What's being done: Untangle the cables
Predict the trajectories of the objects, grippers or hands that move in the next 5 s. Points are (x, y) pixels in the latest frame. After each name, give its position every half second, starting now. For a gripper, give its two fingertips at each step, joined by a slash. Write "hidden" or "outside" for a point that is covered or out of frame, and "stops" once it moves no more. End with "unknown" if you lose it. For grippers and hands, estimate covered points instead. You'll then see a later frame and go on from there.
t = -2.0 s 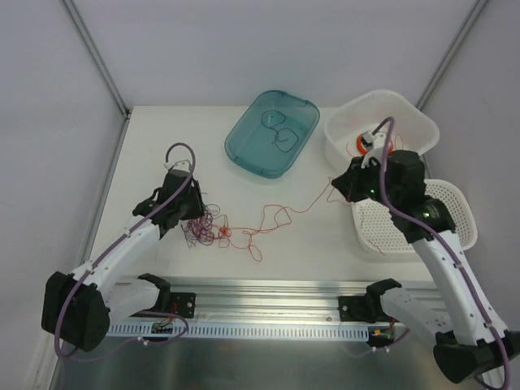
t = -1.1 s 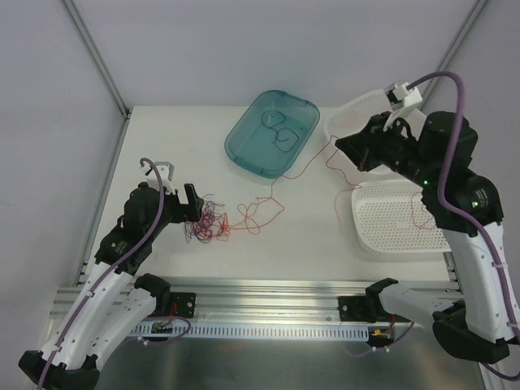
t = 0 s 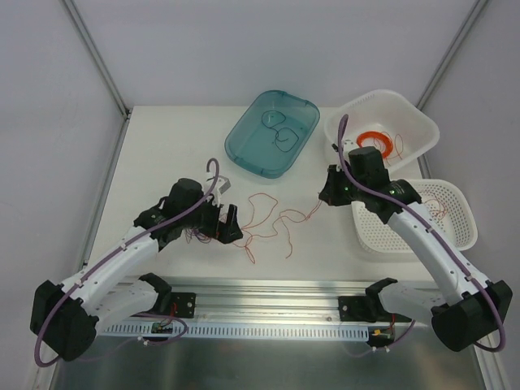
thin orange cable: (272, 223) (278, 221) (280, 221) (280, 223) (281, 224) (286, 218) (292, 212) (304, 208) (316, 210) (299, 207) (300, 207)
thin orange cable: (240, 229) (240, 229) (240, 229) (237, 228) (228, 218) (194, 203) (152, 188) (132, 174) (134, 172) (213, 206) (240, 232)
thin red cable: (208, 229) (208, 229) (208, 229) hidden (200, 214) (155, 199) (96, 178) (103, 164) (119, 165) (193, 198) (217, 211)
purple cable tangle: (201, 227) (202, 227) hidden hidden (197, 210) (150, 194) (89, 174) (93, 163) hidden (189, 199) (213, 205)
robot's left gripper: (221, 223)/(242, 234) (224, 232)/(248, 237) (220, 238)/(245, 228) (221, 244)/(240, 232) (224, 236)/(225, 235) (152, 194)/(153, 193) (105, 175)/(107, 174) (78, 136)/(79, 135) (110, 145)/(111, 144) (189, 200)/(194, 198) (179, 216)/(205, 213)
robot's right gripper: (321, 196)/(321, 196) (322, 202)/(322, 202) (319, 206)/(319, 206) (317, 209)/(317, 209) (319, 210)/(319, 210) (336, 212)/(336, 212) (349, 210)/(349, 210) (359, 211)/(359, 211) (350, 210)/(350, 210) (309, 211)/(312, 210) (296, 199)/(320, 196)

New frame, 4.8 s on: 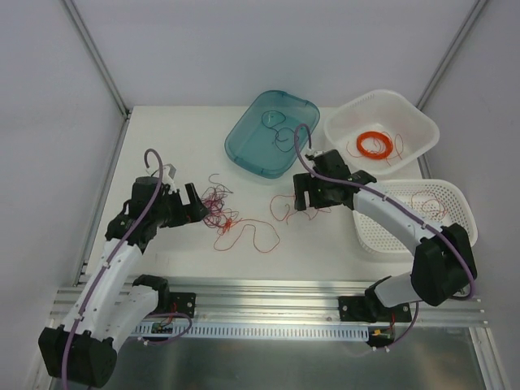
thin orange cable: (299, 207) (302, 205) (302, 206) (308, 202) (338, 143) (378, 112) (368, 142) (366, 149) stops
robot's left gripper: (182, 215)/(208, 210) (172, 217)/(200, 216) (167, 217)/(195, 214) stops
robot's right gripper: (296, 207)/(319, 203) (297, 194)/(321, 194) (307, 193)/(316, 193) (311, 201)/(311, 201) (348, 112)/(348, 112) (392, 71)/(392, 71) (363, 121)/(384, 125) (341, 139)/(364, 142) (259, 207)/(276, 198) (226, 233)/(240, 227) (215, 232)/(226, 230)

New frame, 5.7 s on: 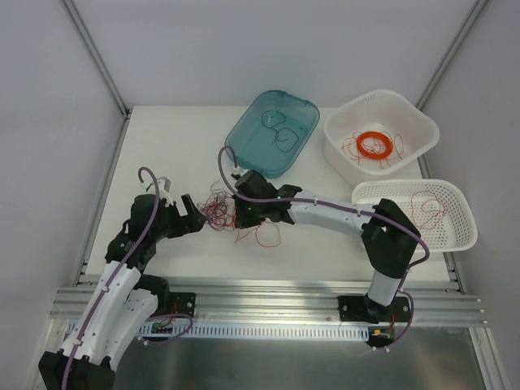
thin orange cable: (249, 227) (253, 225) (255, 223) (258, 210) (287, 186) (259, 223) (254, 225) (252, 225) (252, 225) (253, 225) (259, 226)
thin red cable: (220, 213) (226, 213) (228, 214) (217, 210) (193, 208) (190, 206) (196, 209) (200, 209) (198, 203) (194, 198) (190, 195)
purple cable tangle: (215, 208) (220, 209) (221, 206) (206, 203) (179, 204) (176, 192) (183, 195) (187, 191) (186, 183) (183, 178) (171, 175)
robot's left gripper: (179, 223)/(205, 217) (198, 225)/(222, 215) (210, 222)/(230, 211) (209, 213)/(210, 212) (176, 212)/(177, 211) (174, 203)/(175, 203) (180, 209)/(181, 209) (184, 205)/(186, 205) (183, 195)/(184, 194) (183, 192)/(184, 191) (171, 189)/(172, 188)
robot's right gripper: (236, 226)/(236, 226) (240, 224)/(240, 224) (242, 225)/(242, 225) (268, 211)/(268, 211) (341, 154)/(341, 154) (306, 209)/(314, 206) (259, 220)/(269, 211) (236, 221)/(249, 208) (228, 215)/(235, 200) (217, 219)/(221, 208) (233, 224)/(233, 224)

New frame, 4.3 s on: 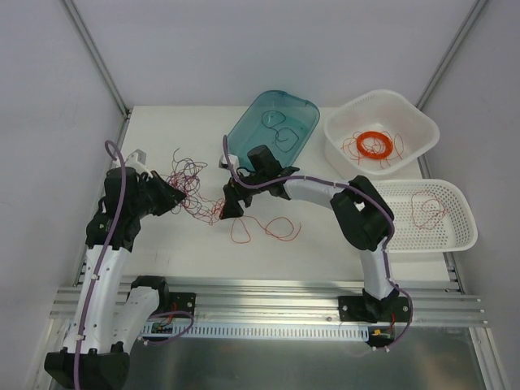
thin orange cable: (252, 225) (255, 226) (268, 225) (294, 213) (312, 199) (326, 190) (318, 205) (298, 236) (302, 246) stops
thin red cable: (196, 200) (191, 194) (187, 197) (187, 200) (181, 198) (161, 221) (175, 232) (209, 234) (208, 241) stops
purple cable tangle: (184, 180) (179, 175) (155, 177) (147, 203) (137, 211) (139, 207) (162, 206) (195, 207) (193, 218) stops
robot's left gripper: (183, 194)/(184, 194) (178, 190)/(179, 189) (153, 191)/(154, 190) (141, 208)/(142, 207) (134, 218)/(134, 217) (130, 220)/(131, 219) (159, 197)/(160, 196) (186, 212)/(194, 207) (180, 209)/(203, 203) (179, 213)/(203, 209) (177, 214)/(201, 210)
robot's right gripper: (220, 217)/(225, 204) (219, 217)/(219, 217) (265, 215)/(265, 215) (310, 190)/(310, 190) (333, 167)/(333, 167) (353, 149)/(353, 149) (311, 158)/(311, 158) (303, 215)/(303, 215) (297, 246)/(311, 239) (298, 241)/(317, 232) (296, 244)/(315, 235)

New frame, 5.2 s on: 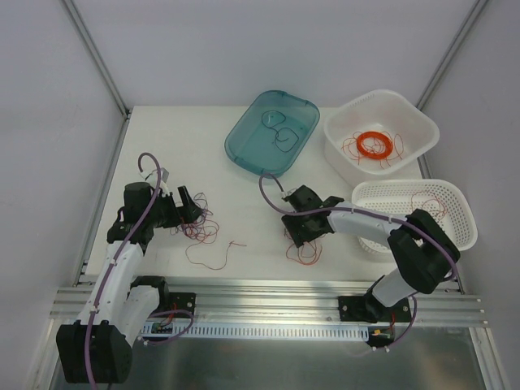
thin orange cable: (302, 247) (296, 241) (325, 163) (366, 116) (366, 137) (363, 148) stops
thin red cable: (208, 241) (208, 241) (208, 241) (208, 241) (208, 241) (208, 241) (208, 241) (208, 241) (207, 241) (213, 235) (221, 223)
robot's left gripper: (177, 214)/(201, 210) (180, 215)/(204, 211) (179, 215)/(204, 211) (177, 212)/(202, 209) (173, 211)/(199, 208) (174, 212)/(199, 209) (175, 215)/(199, 210) (173, 217)/(197, 210) (171, 219)/(195, 211) (171, 220)/(195, 212) (178, 229)/(200, 217)
robot's right gripper: (297, 244)/(311, 236) (303, 237)/(303, 237) (328, 155)/(328, 155) (385, 101)/(385, 101) (372, 115)/(391, 119) (362, 119)/(386, 122) (281, 183)/(300, 175) (233, 251)/(248, 238) (219, 258)/(231, 249) (241, 239)/(241, 239) (268, 198)/(268, 198)

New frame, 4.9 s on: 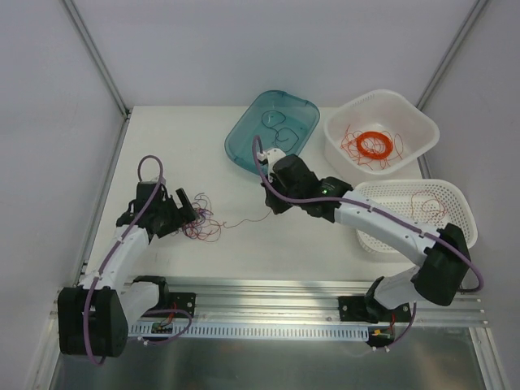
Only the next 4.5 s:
thin red cable: (219, 225) (228, 213) (267, 190) (295, 181) (274, 203) (261, 219) (264, 221) stops
purple cable tangle: (196, 217) (196, 214) (195, 206) (186, 200) (184, 200) (188, 202) (188, 202) (187, 200) (205, 207) (221, 211)
robot's left gripper: (177, 227)/(198, 216) (185, 229)/(202, 219) (180, 221)/(193, 213) (162, 205)/(176, 197) (163, 204)/(178, 196) (176, 213)/(193, 206) (178, 222)/(196, 215) (178, 223)/(200, 215) (186, 200)/(211, 202) (216, 187)/(237, 196)
robot's right gripper: (267, 202)/(267, 202) (278, 187)/(278, 187) (347, 146)/(347, 146) (404, 153)/(404, 153) (338, 181)/(338, 181) (284, 226)/(296, 212) (245, 213)/(256, 202) (244, 204)/(244, 204) (242, 186)/(242, 186) (245, 191)/(245, 191)

